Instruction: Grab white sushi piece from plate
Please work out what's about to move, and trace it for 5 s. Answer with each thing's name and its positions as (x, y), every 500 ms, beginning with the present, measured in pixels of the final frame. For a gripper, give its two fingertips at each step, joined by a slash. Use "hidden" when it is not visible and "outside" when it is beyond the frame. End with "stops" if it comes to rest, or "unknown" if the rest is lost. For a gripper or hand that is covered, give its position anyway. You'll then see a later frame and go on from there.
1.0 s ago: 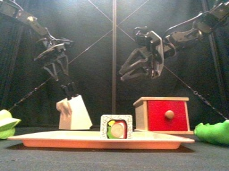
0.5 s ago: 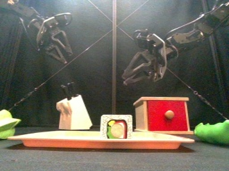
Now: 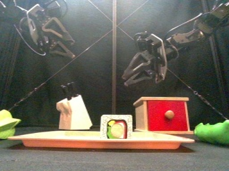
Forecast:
robot's left gripper: (74, 53)/(72, 40) (80, 68)/(70, 59) (98, 90)/(90, 85) (111, 103)/(111, 97) (111, 107)/(110, 102) (112, 109)/(111, 105) (112, 110)/(112, 107) (112, 111)/(112, 108) (114, 112)/(113, 109) (115, 112)/(114, 110) (115, 111)/(115, 109)
robot's right gripper: (125, 72)/(129, 83) (133, 77)/(134, 87) (133, 75)/(133, 86) (144, 65)/(145, 77) (149, 62)/(149, 75) (149, 63)/(150, 76) (148, 64)/(149, 77) (148, 66)/(150, 79) (148, 67)/(150, 80) stops

